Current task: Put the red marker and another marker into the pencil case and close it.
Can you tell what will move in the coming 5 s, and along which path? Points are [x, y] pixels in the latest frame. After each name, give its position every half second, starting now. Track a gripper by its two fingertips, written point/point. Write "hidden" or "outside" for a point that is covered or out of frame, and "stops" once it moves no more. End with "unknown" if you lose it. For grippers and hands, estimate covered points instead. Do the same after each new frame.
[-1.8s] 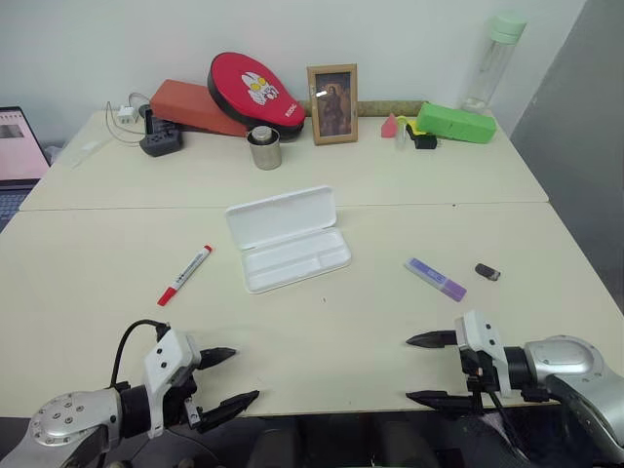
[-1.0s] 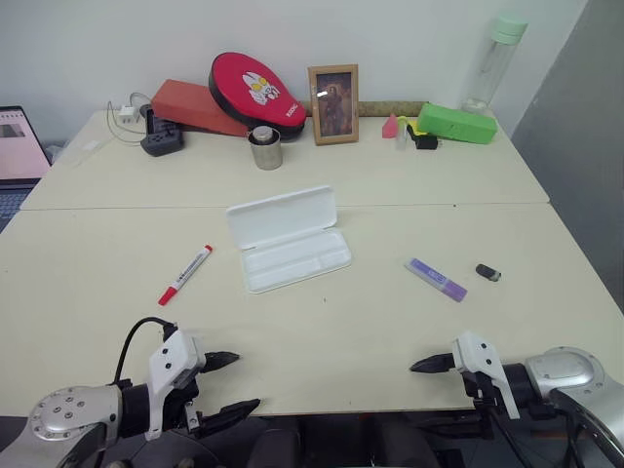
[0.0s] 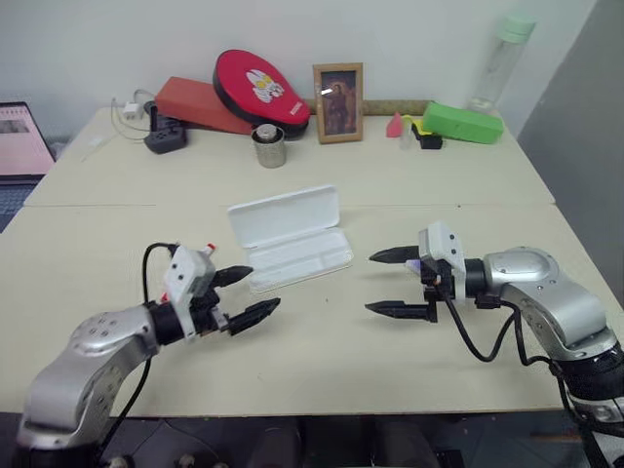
white plastic pencil case: [289, 239] [289, 239] [294, 239] [299, 252] [304, 271] [306, 279] stops
left gripper: [253, 269]/[281, 299] [291, 267]/[309, 297] [308, 272]/[317, 287] [316, 289]/[321, 296] [319, 310]/[322, 317] [319, 317]/[322, 327] [329, 299]/[332, 332] [240, 269]/[263, 299] [223, 272]/[240, 293] [207, 274]/[216, 286] [195, 275]/[200, 280]
right gripper: [369, 258]/[365, 306] [371, 236]/[360, 283] [379, 228]/[365, 275] [392, 229]/[376, 276] [400, 236]/[384, 283] [402, 239]/[386, 285] [404, 238]/[387, 285] [377, 233]/[367, 287] [375, 233]/[365, 286] [373, 234]/[364, 286] [371, 236]/[364, 290]

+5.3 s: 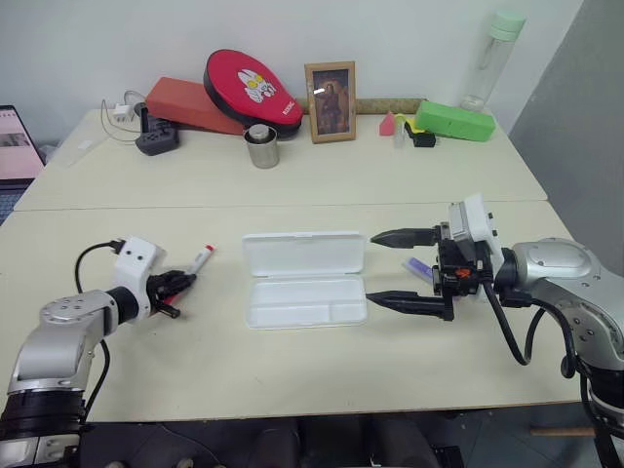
red and white marker: [188, 276] [270, 223] [294, 272] [309, 288] [312, 295] stops
flat purple marker: [436, 279] [436, 279] [436, 279] [436, 279] [436, 279] [436, 279] [436, 278] [429, 273] [375, 282] [295, 301] [295, 308]
left gripper: [192, 273]/[197, 278] [272, 218]/[278, 230] [297, 266]/[300, 279] [312, 281]/[314, 292] [317, 275]/[317, 304] [347, 251]/[353, 297] [371, 232]/[384, 279] [357, 235]/[370, 283] [295, 257]/[308, 304] [218, 286]/[232, 332] [222, 284]/[238, 330]
right gripper: [370, 240]/[365, 295] [390, 227]/[384, 283] [410, 234]/[397, 288] [414, 243]/[397, 294] [414, 246]/[397, 298] [445, 256]/[420, 287] [450, 276]/[432, 294] [441, 273]/[431, 287] [388, 278]/[381, 296] [309, 292]/[306, 312] [308, 298]/[305, 319]

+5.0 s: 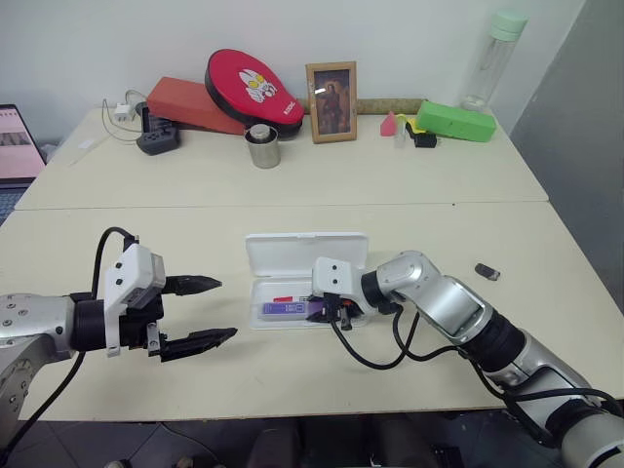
small black eraser: [487, 272] [487, 272] hidden hidden [481, 269] [449, 260] [351, 308] [352, 313] stops
left gripper: [222, 284]/[238, 330] [239, 270]/[253, 318] [301, 251]/[318, 297] [355, 241]/[375, 288] [393, 235]/[414, 283] [367, 248]/[383, 296] [286, 261]/[298, 309] [285, 265]/[297, 313] [273, 256]/[288, 303] [222, 229]/[246, 270] [203, 230]/[231, 267]
right gripper: [308, 298]/[305, 319] [305, 272]/[303, 321] [366, 257]/[362, 296] [430, 262]/[427, 287] [475, 264]/[472, 276] [442, 254]/[440, 263] [348, 299]/[342, 311] [348, 296]/[344, 318] [344, 260]/[341, 304] [343, 175]/[333, 207] [330, 213]/[327, 225]

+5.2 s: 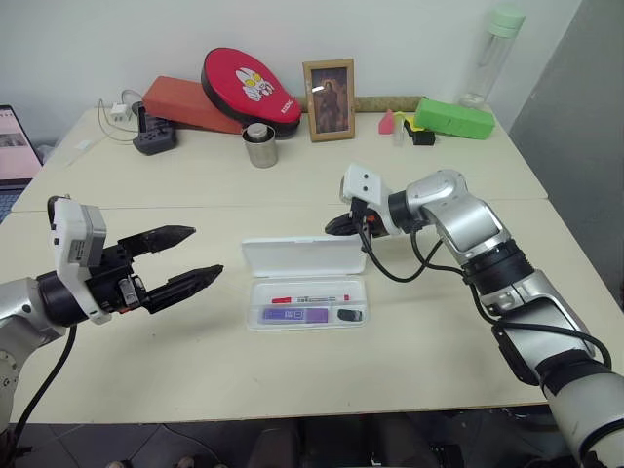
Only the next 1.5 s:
white plastic pencil case: [305, 283] [305, 300] stops
left gripper: [196, 230]/[224, 266] [205, 250]/[226, 289] [215, 256]/[233, 299] [190, 214]/[225, 235]
right gripper: [325, 228]/[325, 232] [325, 274]/[325, 278] [326, 294]/[326, 299] [383, 220]/[380, 227]

